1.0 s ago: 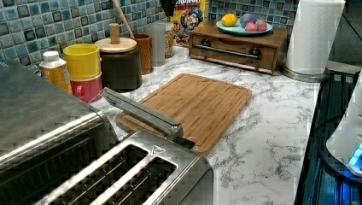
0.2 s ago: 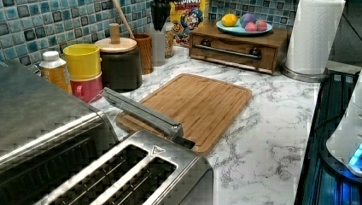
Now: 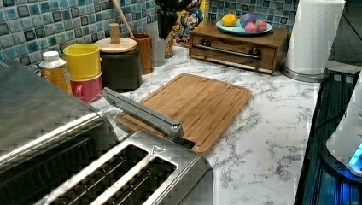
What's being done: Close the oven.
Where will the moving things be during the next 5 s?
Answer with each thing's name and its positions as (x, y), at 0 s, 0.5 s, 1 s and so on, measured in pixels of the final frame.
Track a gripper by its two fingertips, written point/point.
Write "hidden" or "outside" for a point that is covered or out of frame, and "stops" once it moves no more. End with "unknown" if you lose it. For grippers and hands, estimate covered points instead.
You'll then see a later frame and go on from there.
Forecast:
glass oven door with metal handle: (119, 129) (119, 129) (119, 129) (119, 129) (119, 129) (119, 129) (119, 129) (117, 126) (115, 121) (114, 120) (108, 116)
black robot gripper: (161, 38)/(165, 40) (156, 54)/(160, 55) (152, 75)/(155, 78) (156, 108)/(159, 111) (149, 112)/(152, 114) (142, 115)/(145, 117) (135, 119)/(139, 121) (132, 113)/(136, 116) (128, 104)/(132, 106) (128, 102)/(132, 104) (117, 92)/(122, 94)

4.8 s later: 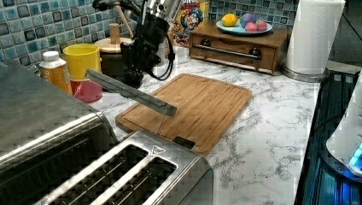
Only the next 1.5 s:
glass oven door with metal handle: (110, 117) (104, 114) (95, 113) (84, 114)
black robot gripper: (124, 96)/(128, 98) (107, 87)/(112, 89) (89, 83)/(94, 86) (69, 89)/(75, 92)

